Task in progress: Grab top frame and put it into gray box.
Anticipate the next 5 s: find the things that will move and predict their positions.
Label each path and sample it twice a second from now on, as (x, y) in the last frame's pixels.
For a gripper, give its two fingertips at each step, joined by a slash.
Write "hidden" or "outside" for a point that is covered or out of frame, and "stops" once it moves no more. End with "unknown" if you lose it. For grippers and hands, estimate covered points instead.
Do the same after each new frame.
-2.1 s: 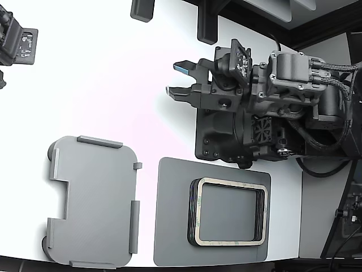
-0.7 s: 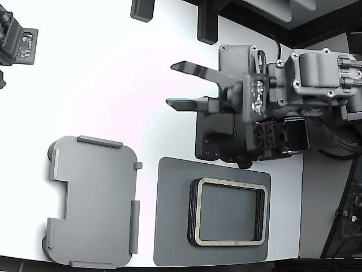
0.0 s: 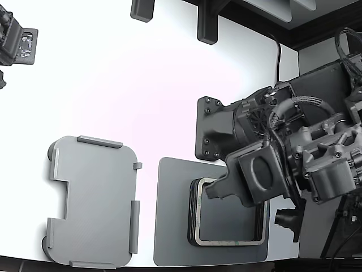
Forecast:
black robot gripper: (208, 189)/(208, 196) (231, 210)/(228, 226) (248, 227)/(245, 245) (251, 233)/(249, 253) (249, 233)/(248, 253) (247, 233)/(246, 253) (247, 232)/(246, 252) (246, 235)/(245, 251) stops

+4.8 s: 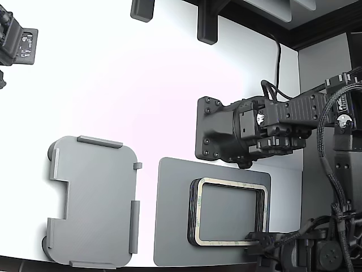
beige rectangular frame: (231, 214) (231, 214) (232, 215) (234, 217) (239, 218) (232, 231) (199, 251) (152, 247) (101, 228) (100, 216) (100, 207)
black robot gripper: (245, 237)/(244, 250) (244, 236)/(243, 250) (245, 239)/(245, 250) (246, 242)/(246, 250) (250, 248)/(249, 254) (239, 260)/(239, 266) (194, 251)/(195, 257) (153, 221)/(154, 229) (126, 189)/(125, 196) (128, 187)/(127, 193) (132, 182)/(131, 188)

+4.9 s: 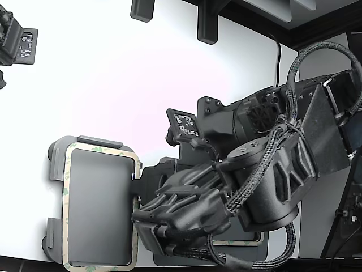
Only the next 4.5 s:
beige rectangular frame: (101, 208) (97, 205) (97, 204) (97, 202) (96, 202) stops
black robot gripper: (132, 182)/(131, 188) (130, 181)/(128, 187) (129, 179)/(128, 185) (129, 178)/(127, 184) (128, 177)/(126, 184) (127, 173)/(124, 183) (124, 166)/(117, 176) (120, 159)/(109, 168) (135, 90)/(116, 104) (167, 53)/(160, 78)

